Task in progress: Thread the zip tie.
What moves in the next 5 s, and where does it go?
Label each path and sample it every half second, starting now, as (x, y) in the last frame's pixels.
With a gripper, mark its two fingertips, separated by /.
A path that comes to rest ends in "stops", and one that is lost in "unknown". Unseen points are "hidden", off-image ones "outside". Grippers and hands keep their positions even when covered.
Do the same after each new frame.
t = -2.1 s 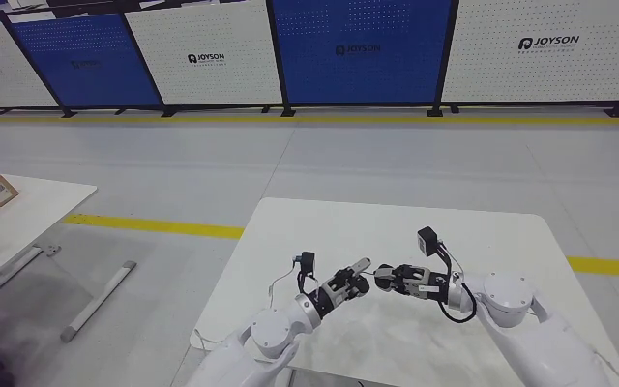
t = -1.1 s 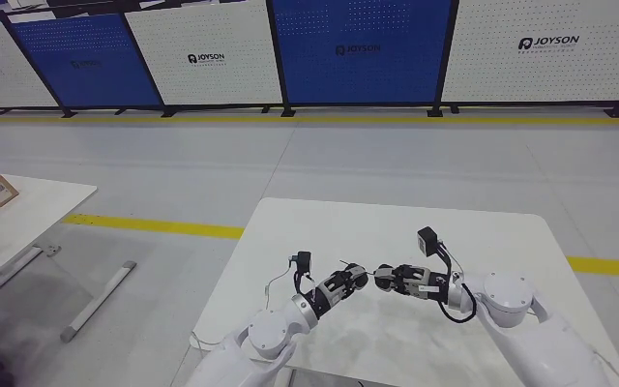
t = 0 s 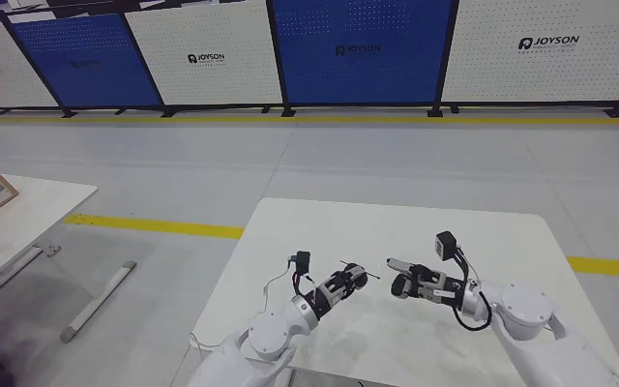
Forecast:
black zip tie: (360, 269) (357, 265) (348, 255) (343, 248) (343, 252) (343, 256) (344, 261) (342, 268) (339, 267) (339, 258) (339, 255)
robot's left gripper: (364, 266)/(364, 266) (362, 264)/(363, 264) (350, 250)/(350, 250) (348, 243)/(347, 243) (327, 215)/(327, 214) (342, 230)/(342, 230) (350, 264)/(350, 263) (348, 266)/(349, 266) (344, 270)/(344, 270) (338, 240)/(338, 240) (338, 244)/(338, 244)
robot's right gripper: (389, 260)/(392, 284) (410, 259)/(407, 290) stops

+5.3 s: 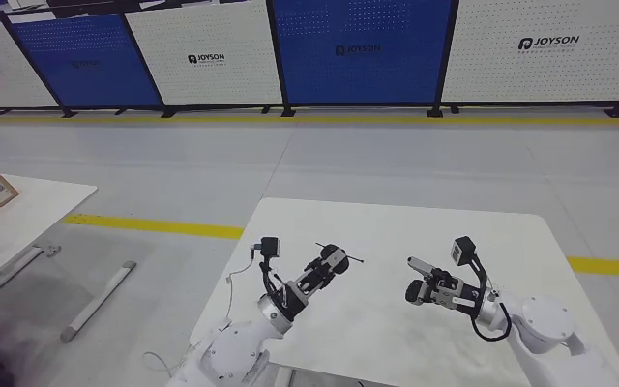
black zip tie: (339, 253) (350, 268) (351, 264) (354, 266) (360, 274) stops
robot's left gripper: (344, 248)/(344, 248) (360, 276)/(360, 276) (356, 261)/(356, 261) (358, 262)/(358, 262) (364, 270)/(364, 270) stops
robot's right gripper: (410, 259)/(407, 290) (410, 259)/(407, 290) (410, 259)/(407, 290) (410, 259)/(407, 290) (410, 259)/(407, 290) (421, 251)/(425, 279) (424, 244)/(450, 271) (424, 244)/(450, 271) (444, 239)/(475, 265) (454, 245)/(493, 271) (458, 248)/(497, 272)

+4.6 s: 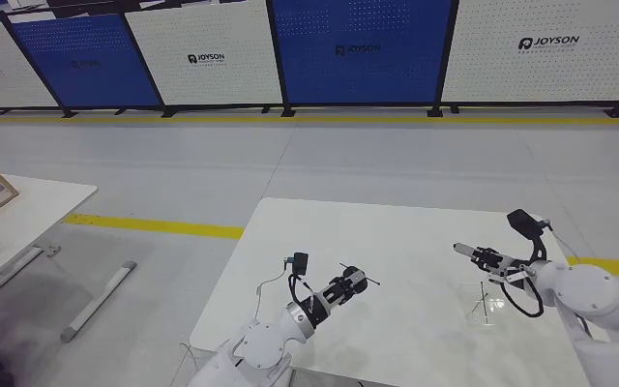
robot's right gripper: (454, 245)/(493, 271) (461, 252)/(503, 275) (462, 259)/(511, 277) (449, 273)/(496, 284) (451, 272)/(497, 282) (462, 285)/(507, 291) (462, 288)/(508, 293) (473, 294)/(496, 297) (475, 297)/(488, 300) (479, 298)/(481, 298) (481, 292)/(482, 292)

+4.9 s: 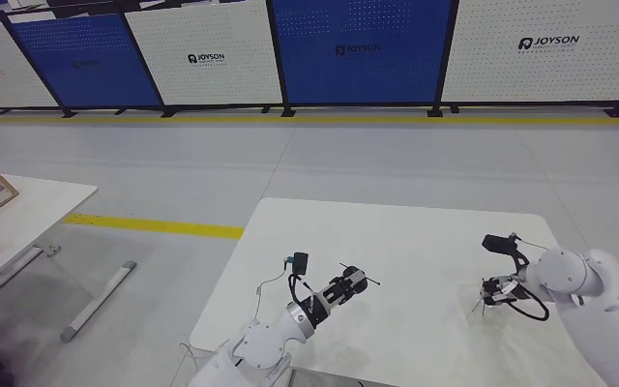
black zip tie: (484, 297) (480, 290) (477, 284) (479, 277) (483, 271) (486, 265) (486, 261) (479, 263) (478, 263) (478, 263) (459, 273)
robot's right gripper: (481, 295)/(482, 295) (478, 297)/(478, 297) (476, 284)/(477, 284) (472, 274)/(473, 274) (480, 263)/(480, 263) (483, 263)/(483, 263) (486, 252)/(486, 252) (478, 256)/(478, 256) (478, 256)/(478, 256) (478, 256)/(478, 256) (459, 266)/(460, 266)

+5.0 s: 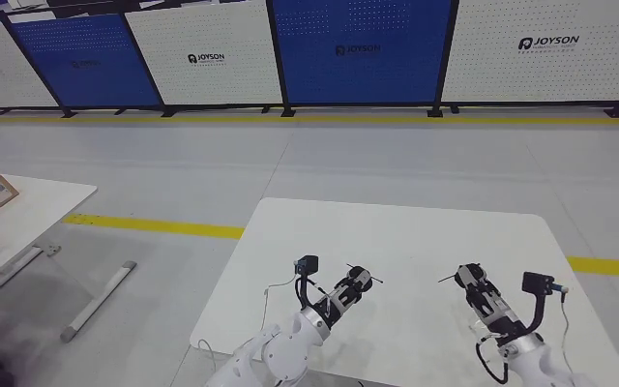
black zip tie: (459, 273) (450, 275) (425, 278) (424, 278) (408, 279) stops
robot's right gripper: (459, 266)/(460, 266) (449, 268)/(450, 268) (426, 271)/(426, 271) (424, 271)/(425, 271) (410, 272)/(410, 272) stops

